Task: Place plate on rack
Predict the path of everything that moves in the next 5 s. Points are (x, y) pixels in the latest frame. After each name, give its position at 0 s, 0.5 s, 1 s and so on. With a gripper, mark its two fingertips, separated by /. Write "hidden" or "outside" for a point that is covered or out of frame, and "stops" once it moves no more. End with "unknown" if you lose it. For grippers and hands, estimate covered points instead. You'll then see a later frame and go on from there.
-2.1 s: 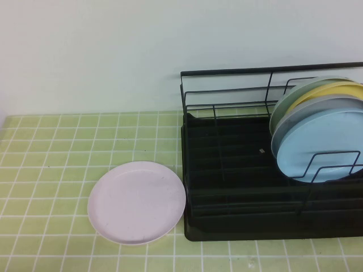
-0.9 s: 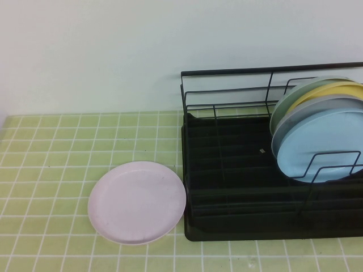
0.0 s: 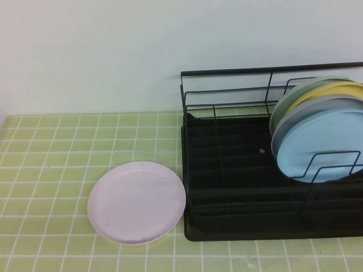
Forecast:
pink plate: (137, 202) (137, 202) (137, 202) (137, 202) (137, 202) (137, 202) (137, 202) (137, 202) (132, 185) (125, 155) (143, 124)
left gripper: outside outside (44, 171)/(40, 179) (80, 176)/(71, 178) (93, 188)/(83, 188) (99, 199)/(89, 199) (104, 199)/(94, 200) (107, 199)/(98, 200) (98, 181)/(92, 182) (83, 150)/(79, 152) (91, 115)/(89, 120)

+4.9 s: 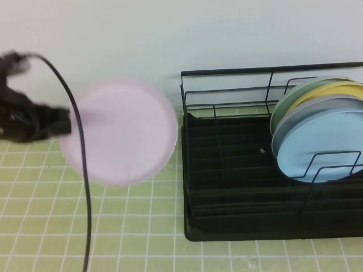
pink plate: (119, 131) (240, 93) (330, 77) (362, 89) (362, 85) hidden hidden (347, 102) (343, 108) (346, 122) (345, 134)
left gripper: (70, 125)/(68, 128) (172, 79)/(171, 88) (258, 58)/(257, 70) (319, 71)/(312, 88) (359, 62)/(333, 104) (339, 41)/(329, 114) (219, 105)/(201, 114) (98, 169)/(73, 115) (81, 190)/(56, 122) (83, 192)/(60, 124) (85, 193)/(62, 124)
right gripper: outside outside outside outside outside outside outside outside (358, 83)/(360, 78) (361, 96)/(362, 91) (357, 104)/(358, 94)

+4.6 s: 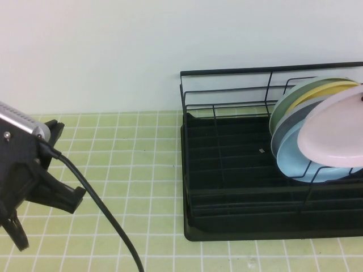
pink plate: (347, 125) (345, 136) (344, 148) (342, 159) (336, 158) stops
left gripper: (83, 192)/(60, 124) (85, 193)/(63, 124) (86, 194)/(66, 124) (88, 194)/(69, 124) (86, 196)/(69, 122) (61, 212)/(52, 121) (9, 256)/(7, 155) (28, 187)/(20, 182) stops
right gripper: (361, 99)/(362, 94) (356, 105)/(356, 94) (350, 110)/(350, 93) (344, 116)/(344, 93) (337, 108)/(339, 86) outside outside outside outside outside outside

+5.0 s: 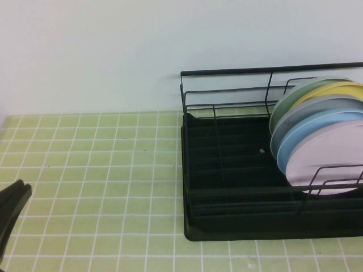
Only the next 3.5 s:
left gripper: (28, 188)/(20, 182) (29, 188)/(21, 182) (27, 191)/(19, 186) (23, 200)/(15, 195) outside outside outside outside

